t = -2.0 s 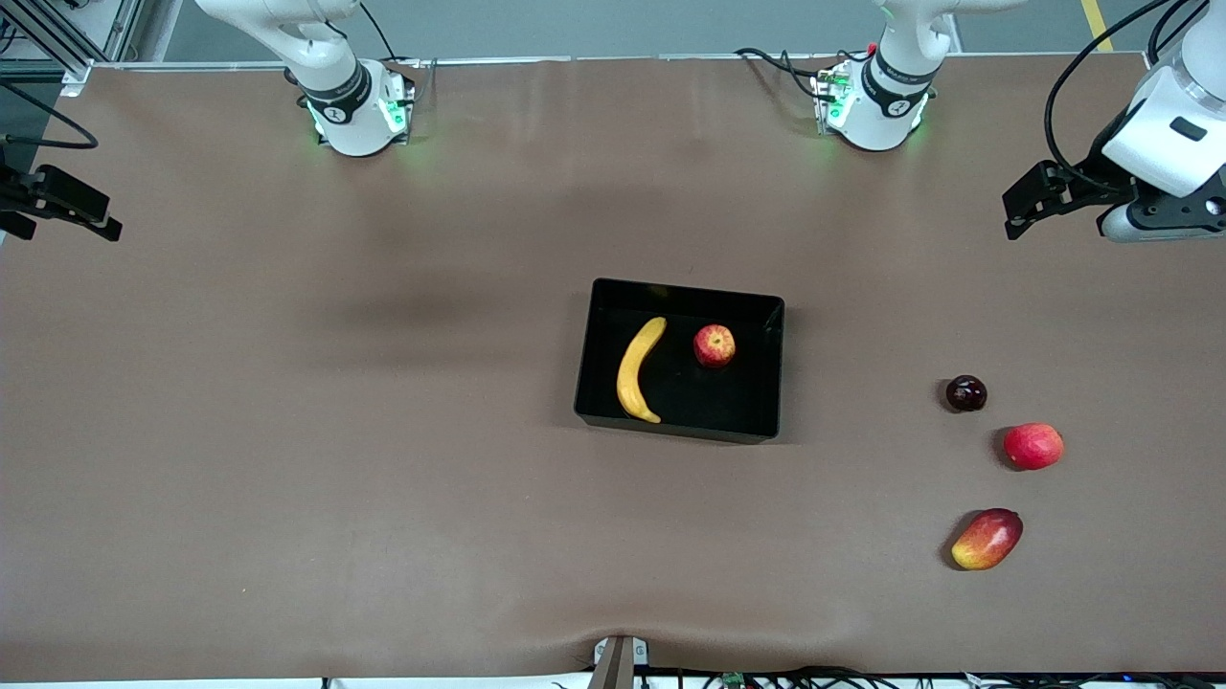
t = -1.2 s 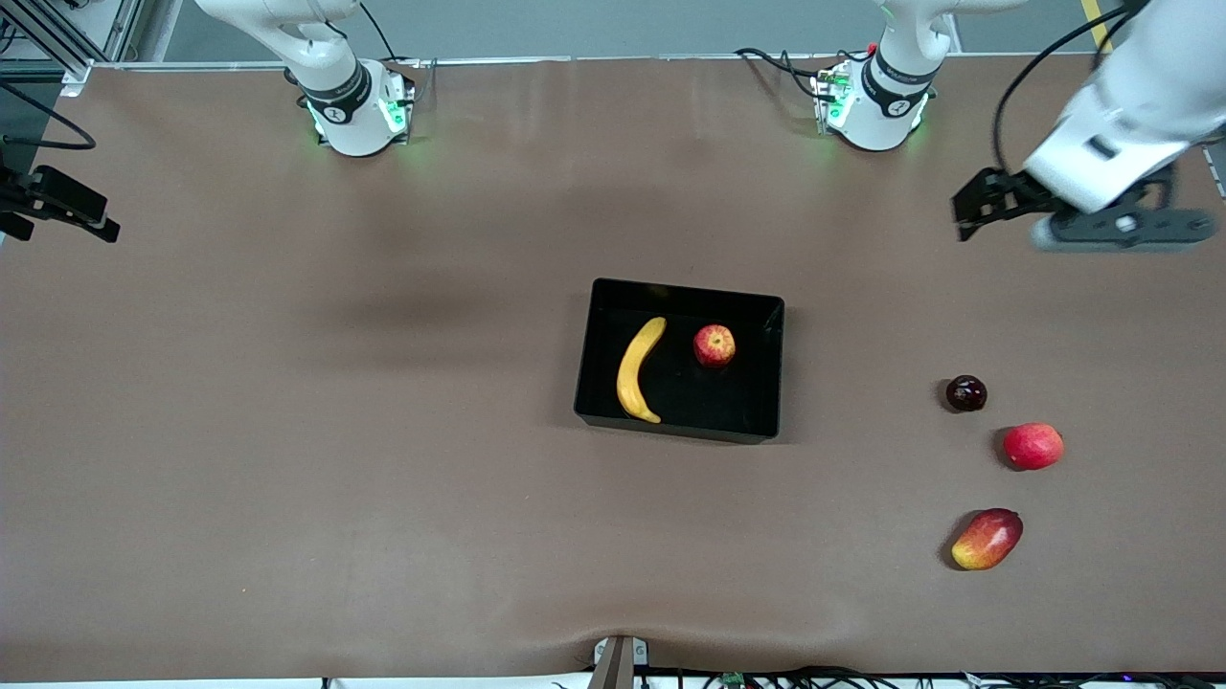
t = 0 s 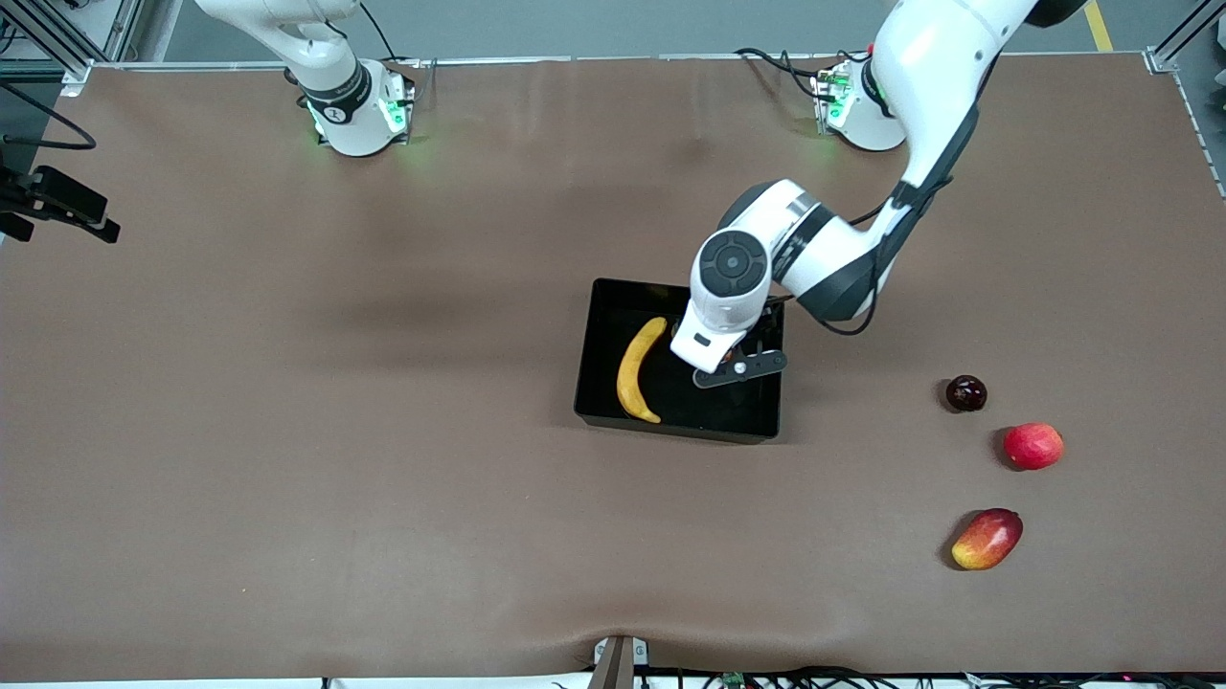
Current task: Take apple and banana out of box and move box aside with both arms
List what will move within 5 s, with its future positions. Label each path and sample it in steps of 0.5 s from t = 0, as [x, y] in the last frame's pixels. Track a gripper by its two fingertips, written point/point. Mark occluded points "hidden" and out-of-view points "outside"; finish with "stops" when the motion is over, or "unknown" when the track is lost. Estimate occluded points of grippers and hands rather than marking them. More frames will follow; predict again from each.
red-yellow apple: hidden [715, 344] [727, 349] [775, 367] [870, 394] [956, 428] [966, 458] [962, 460] hidden [960, 461] [960, 461]
robot's left gripper: [694, 343]/[747, 331] [685, 347]/[733, 334] [691, 347]/[725, 337] [722, 359]/[761, 345] [869, 388]/[913, 379] [945, 419]/[988, 413] [942, 454]/[981, 451] [938, 456]/[987, 452] [868, 437]/[928, 437] [723, 375]/[782, 375] [626, 357]/[680, 364]

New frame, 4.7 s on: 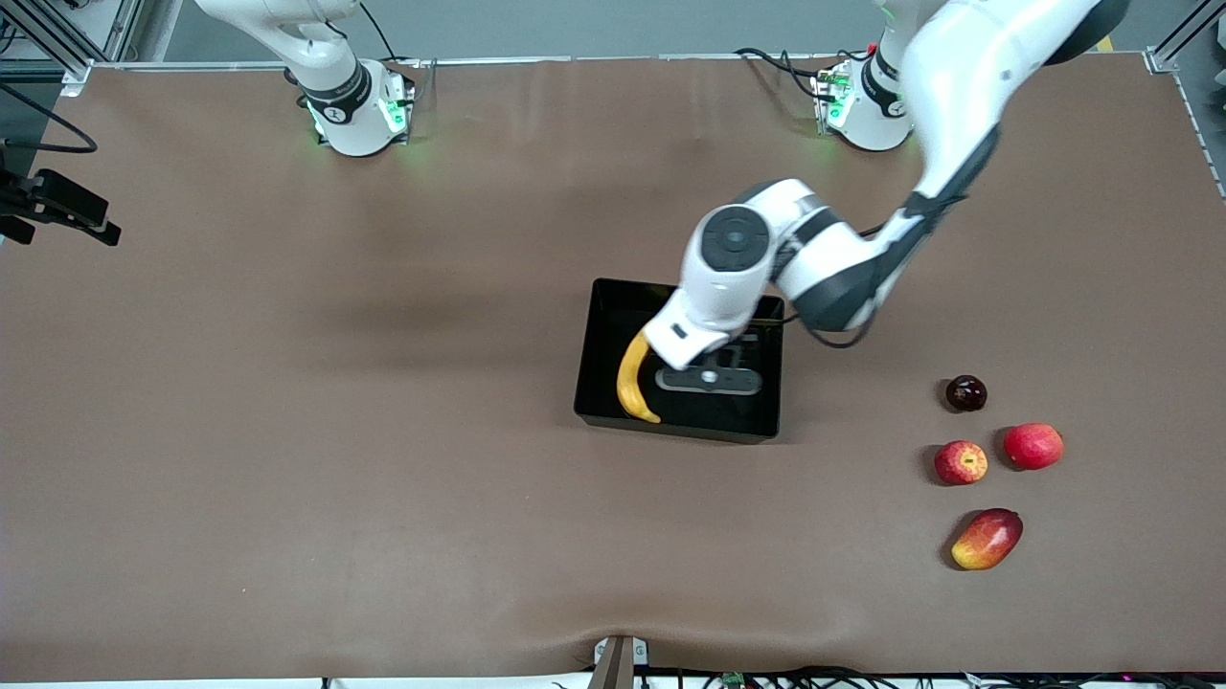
yellow banana: [638, 369] [638, 369] [638, 369] [639, 369] [650, 370] [708, 376] [829, 394] [907, 423] [901, 449] [893, 461] [893, 461]
black rectangular box: [680, 360] [680, 360] [680, 360] [680, 360] [680, 360] [680, 360] [680, 360] [680, 360] [678, 360] [661, 367] [612, 385]
robot's left gripper: [667, 359]/[724, 363] [617, 360]/[669, 367] [608, 368]/[657, 375] [617, 374]/[636, 377] [631, 382]/[651, 384] [655, 373]/[678, 374] [809, 393]/[834, 395] [873, 429]/[896, 431] [882, 458]/[904, 460] [871, 469]/[892, 471] [877, 468]/[932, 474]
robot's right gripper: [34, 236]/[114, 238] [40, 238]/[120, 239] [119, 272]/[195, 266] [195, 293]/[262, 281] [274, 308]/[334, 303] [406, 312]/[466, 317] [509, 334]/[565, 340] [557, 336]/[609, 341] [568, 351]/[592, 354] [576, 356]/[580, 357] [518, 366]/[521, 367]

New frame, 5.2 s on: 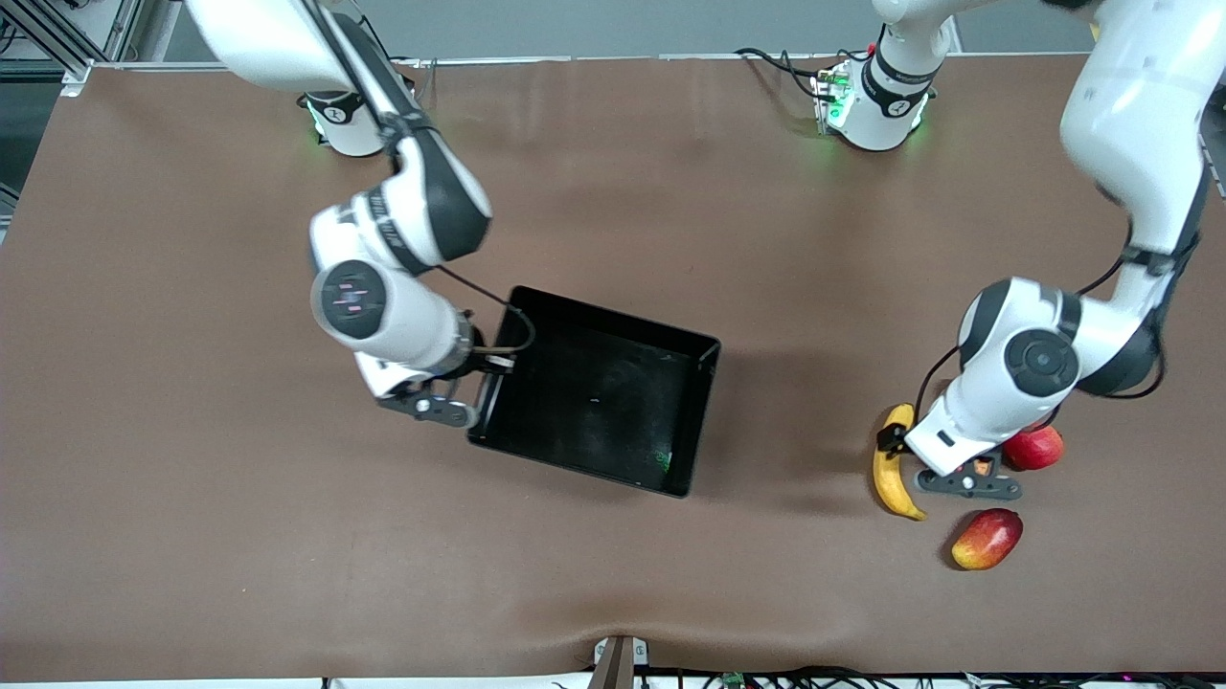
black rectangular box: [596, 390] [479, 381] [336, 370] [284, 366] stops
robot's left gripper: [892, 455]/[951, 461] [953, 383]/[1027, 384] [1066, 322]/[1154, 309] [1077, 273]/[1161, 261] [1076, 250]/[1160, 239] [1074, 251]/[1157, 241] [1056, 256]/[1140, 248] [1040, 263]/[1122, 254] stops
robot's right gripper: [491, 366]/[494, 367] [368, 358]/[372, 359] [219, 356]/[222, 357] [173, 353]/[176, 353] [176, 357]/[178, 357] [165, 362]/[186, 362] [99, 406]/[161, 391] [92, 353]/[162, 343] [76, 236]/[153, 234] [76, 233]/[156, 232] [57, 249]/[132, 243]

